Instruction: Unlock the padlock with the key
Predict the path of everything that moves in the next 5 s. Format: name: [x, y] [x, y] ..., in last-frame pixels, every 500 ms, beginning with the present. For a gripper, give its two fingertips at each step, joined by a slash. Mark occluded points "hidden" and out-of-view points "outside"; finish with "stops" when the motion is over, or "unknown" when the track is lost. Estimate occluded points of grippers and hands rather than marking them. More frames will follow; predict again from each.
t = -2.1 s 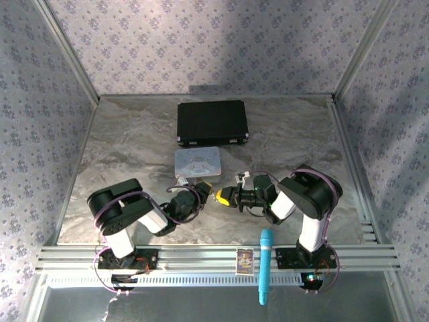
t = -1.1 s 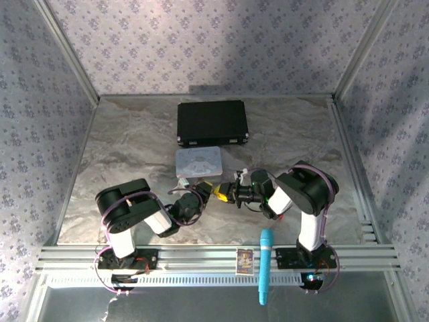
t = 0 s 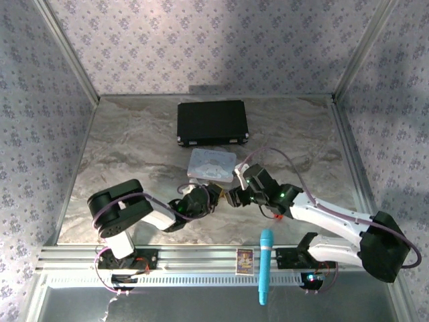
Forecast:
light blue and pink tin box: [211, 168] [213, 168] [213, 168] [213, 169] [212, 169] [212, 170] [211, 170] [210, 171] [206, 171] [202, 170] [201, 170]
small metal key: [223, 197] hidden hidden hidden [222, 201] [222, 202] [221, 202] [216, 205] hidden hidden hidden
robot's left gripper: [221, 191]/[221, 189] [220, 193]/[221, 191] [220, 194]/[221, 192] [219, 195]/[220, 193] [219, 194]/[220, 192] [220, 195]/[221, 193] [218, 196]/[219, 194] [216, 198]/[218, 197] [202, 200]/[204, 199] [199, 200]/[202, 200] [200, 204]/[204, 204]
robot's right gripper: [229, 193]/[241, 186] [223, 201]/[229, 194] [222, 202]/[225, 197] [221, 200]/[223, 199] [224, 199]/[224, 199] [226, 198]/[226, 198] [230, 193]/[234, 191] [230, 177]/[244, 176] [224, 172]/[239, 171] [222, 170]/[236, 170] [221, 169]/[235, 169]

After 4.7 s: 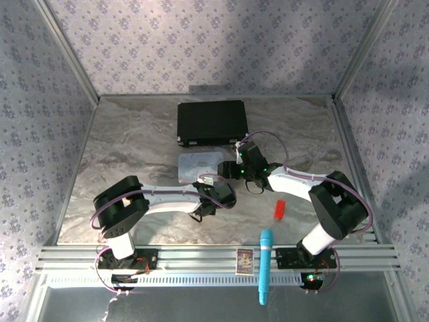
brass padlock: hidden hidden [204, 197] [204, 197] hidden [203, 197] [202, 197] [204, 197] [210, 198] [215, 197] [216, 197]
robot's left gripper: [197, 203]/[202, 203] [198, 203]/[201, 204] [202, 204]/[207, 206] [201, 203]/[209, 206] [184, 196]/[207, 198] [173, 194]/[193, 188] [171, 199]/[190, 192] [170, 199]/[189, 191] [165, 185]/[189, 184] [187, 170]/[204, 187] [194, 178]/[202, 188]
robot's right gripper: [221, 169]/[235, 169] [222, 169]/[236, 169] [222, 169]/[235, 169] [222, 169]/[236, 169] [223, 164]/[243, 162] [205, 198]/[221, 191] [201, 204]/[211, 199] [203, 201]/[209, 199] [211, 201]/[213, 201] [216, 201]/[218, 201] [216, 198]/[218, 199]

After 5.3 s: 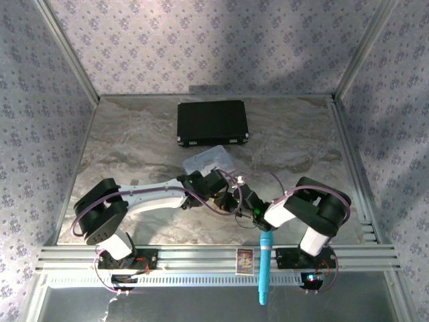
light blue and pink tin box: [208, 166] [208, 163] [208, 162] [208, 162] [207, 161] [204, 160] [201, 159] stops
brass padlock: [215, 197] [219, 197] [222, 196] [226, 194] [229, 193] [241, 193] [253, 194] stops
robot's left gripper: [196, 179]/[203, 189] [200, 180]/[202, 185] [201, 180]/[204, 184] [202, 180]/[205, 184] [201, 177]/[206, 185] [189, 171]/[200, 183] [172, 165]/[188, 176] [152, 161]/[177, 167] [106, 171]/[131, 166] [115, 164]/[137, 159] [118, 157]/[141, 153]
robot's right gripper: [215, 197]/[216, 197] [214, 191]/[215, 192] [216, 185]/[217, 187] [223, 175]/[224, 176] [225, 179]/[225, 181] [244, 190]/[246, 191] [255, 197]/[262, 200] [263, 180]/[279, 183] [291, 158]/[314, 163] [294, 157]/[315, 161] [288, 155]/[311, 158]

